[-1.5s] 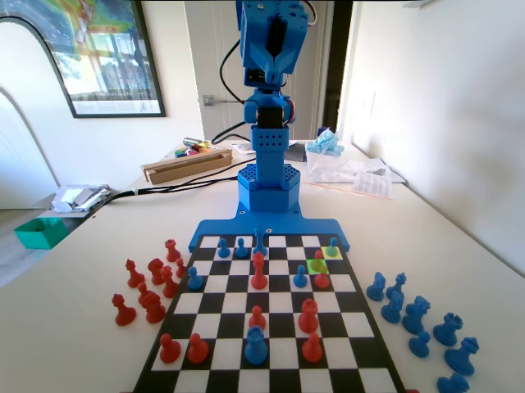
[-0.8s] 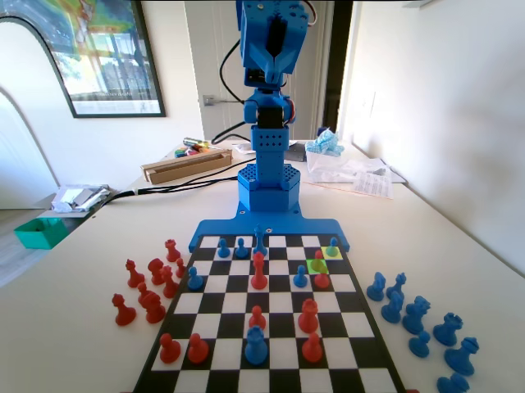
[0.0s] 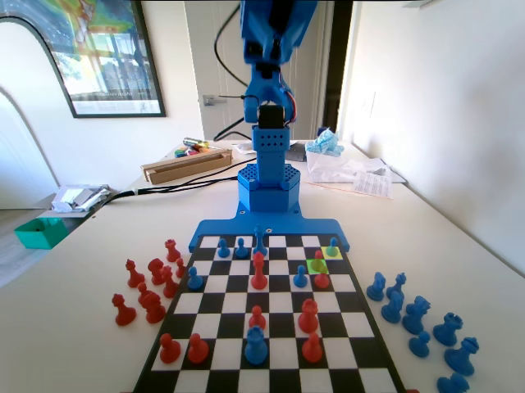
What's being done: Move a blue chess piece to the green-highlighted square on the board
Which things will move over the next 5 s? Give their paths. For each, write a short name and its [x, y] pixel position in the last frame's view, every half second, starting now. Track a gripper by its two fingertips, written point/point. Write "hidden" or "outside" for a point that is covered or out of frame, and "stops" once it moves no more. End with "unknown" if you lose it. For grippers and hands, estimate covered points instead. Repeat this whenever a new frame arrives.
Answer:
red pawn: [318, 262] [318, 262] [318, 262] [318, 262] [318, 262] [318, 262] [318, 262] [318, 262] [318, 260] [295, 249] [238, 224]
gripper: [274, 78]/[283, 79] [278, 131]/[284, 131] [297, 225]/[306, 226] [306, 255]/[318, 257] [312, 261]/[324, 263] [309, 268]/[321, 270] [307, 273]/[317, 274] [308, 276]/[318, 277] [312, 274]/[314, 275] [304, 270]/[306, 270] [274, 237]/[276, 238]

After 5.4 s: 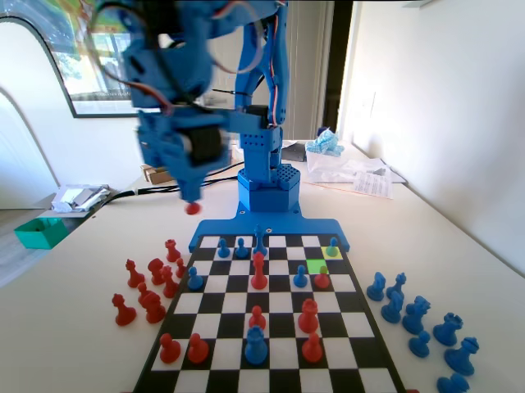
red pawn: [192, 205] [174, 220] [155, 235] [150, 246] [162, 252] stops
gripper: [190, 219]/[192, 219] [168, 217]/[169, 218] [148, 239]/[148, 240] [158, 260]/[158, 260] [161, 260]/[162, 262] [165, 253]/[170, 258] [175, 220]/[183, 223] [258, 235]/[269, 237] [303, 234]/[313, 236] [329, 240]/[338, 242] [321, 248]/[330, 249]

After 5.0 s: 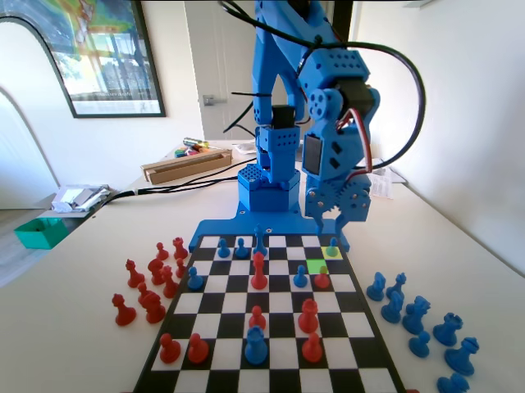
blue pawn: [332, 248] [332, 248] [332, 248] [333, 248] [331, 251] [324, 255] [320, 258] [318, 260] stops
gripper: [321, 248]/[330, 249] [322, 251]/[330, 252] [324, 256]/[332, 257] [327, 260]/[330, 260] [325, 263]/[327, 263] [318, 273]/[320, 273] [314, 269]/[316, 269] [315, 271]/[317, 271] [309, 270]/[310, 270] [311, 272]/[313, 272] [311, 272]/[321, 272]

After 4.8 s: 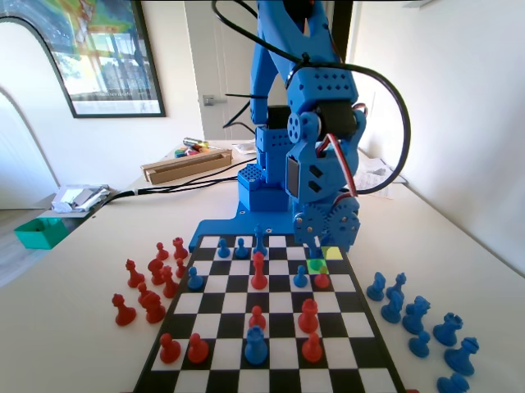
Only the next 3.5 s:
gripper: [311, 271]/[315, 271] [311, 270]/[331, 271] [311, 233]/[331, 233] [272, 141]/[272, 141] [265, 119]/[265, 119] [265, 120]/[265, 120] [265, 101]/[265, 101] [263, 97]/[263, 97]

